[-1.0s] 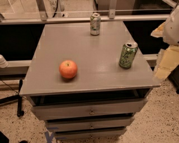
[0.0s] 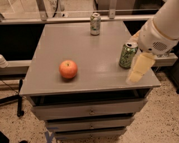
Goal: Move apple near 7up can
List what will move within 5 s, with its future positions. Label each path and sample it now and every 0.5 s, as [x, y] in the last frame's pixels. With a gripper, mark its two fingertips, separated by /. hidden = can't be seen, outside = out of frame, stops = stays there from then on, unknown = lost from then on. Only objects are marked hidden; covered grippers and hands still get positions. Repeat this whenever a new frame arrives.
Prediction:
red apple: [68, 69] [68, 69] [68, 69] [68, 69] [68, 69] [68, 69] [68, 69] [73, 66] [84, 56] [85, 52] [90, 43]
robot gripper: [129, 82]/[131, 39] [109, 83]/[113, 43] [90, 84]/[98, 47] [79, 83]/[90, 51] [70, 82]/[83, 54] [63, 81]/[77, 56] [62, 76]/[70, 61] [67, 72]/[75, 59] [79, 61]/[86, 49] [80, 57]/[87, 45] [86, 49]/[92, 36]

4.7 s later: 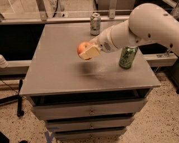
red apple: [86, 51] [93, 40] [100, 29] [103, 28] [103, 29] [104, 30] [103, 31] [103, 32] [104, 32] stops
robot gripper: [81, 56]/[88, 44] [88, 45]/[95, 33] [95, 34]/[102, 22] [99, 32]/[104, 21] [99, 33]/[105, 23] [99, 33]/[105, 25] [99, 34]/[105, 26] [99, 34]/[105, 26] [98, 35]/[105, 25] [98, 36]/[107, 24] [103, 37]/[115, 22]

